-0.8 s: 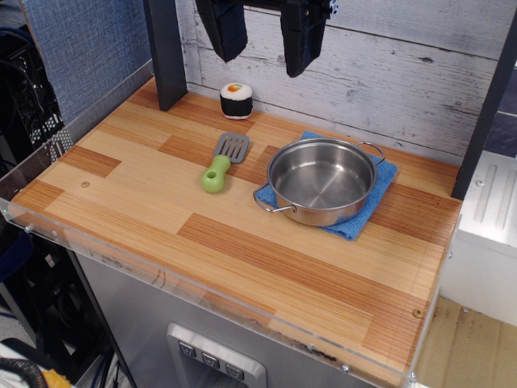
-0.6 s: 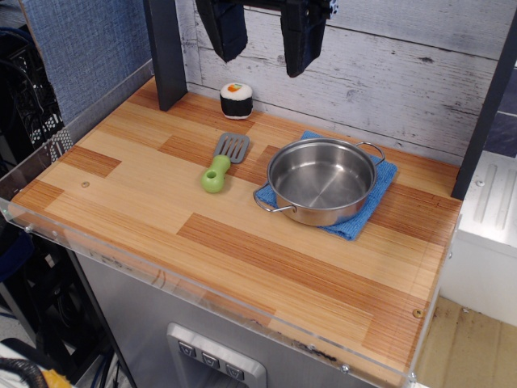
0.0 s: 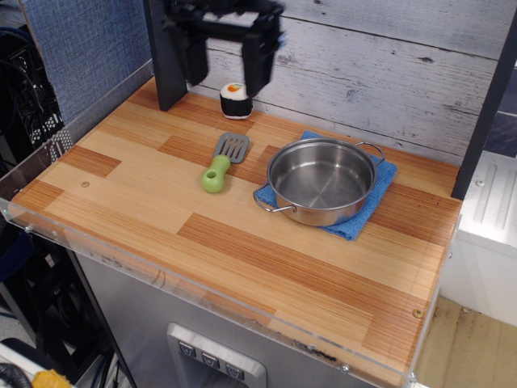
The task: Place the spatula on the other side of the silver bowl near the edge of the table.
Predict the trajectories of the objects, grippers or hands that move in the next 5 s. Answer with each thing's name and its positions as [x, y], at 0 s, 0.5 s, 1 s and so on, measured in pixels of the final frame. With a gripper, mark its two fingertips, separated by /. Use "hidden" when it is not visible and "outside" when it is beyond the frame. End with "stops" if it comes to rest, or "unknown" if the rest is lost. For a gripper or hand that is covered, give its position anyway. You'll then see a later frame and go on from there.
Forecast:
green-handled grey spatula: [225, 161] [225, 160] [228, 154] [231, 148] [234, 141] [234, 141] [234, 141] [235, 142] [235, 147] [240, 119] [269, 141]
black robot gripper: [195, 84]/[253, 96] [164, 114]/[217, 124] [171, 119]/[223, 129] [178, 124]/[229, 133] [184, 129]/[235, 137] [201, 134]/[253, 145] [194, 150]/[244, 163] [202, 168]/[240, 180] [208, 177]/[238, 185] [213, 155]/[244, 163] [239, 179]/[270, 191]

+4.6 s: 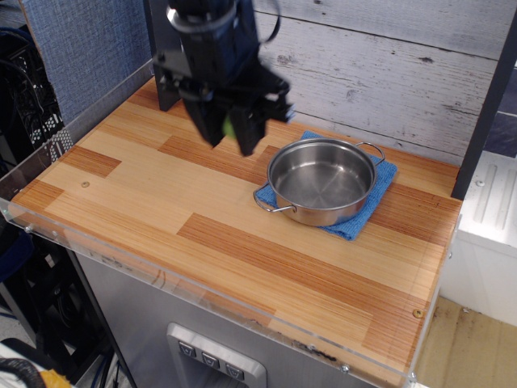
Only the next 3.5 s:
green-handled grey spatula: [242, 108] [276, 149] [311, 190] [345, 230] [357, 243] [354, 264] [355, 268] [356, 268]
silver bowl with handles: [322, 181] [323, 177] [325, 172] [326, 167] stops
blue cloth: [328, 186] [328, 181] [328, 177] [328, 172] stops
black robot gripper: [214, 146]/[246, 155] [245, 187]/[275, 200] [275, 228]/[304, 246] [306, 268]/[333, 291] [316, 283]/[344, 307] [311, 304]/[340, 327] [281, 236]/[331, 265] [223, 145]/[287, 174]

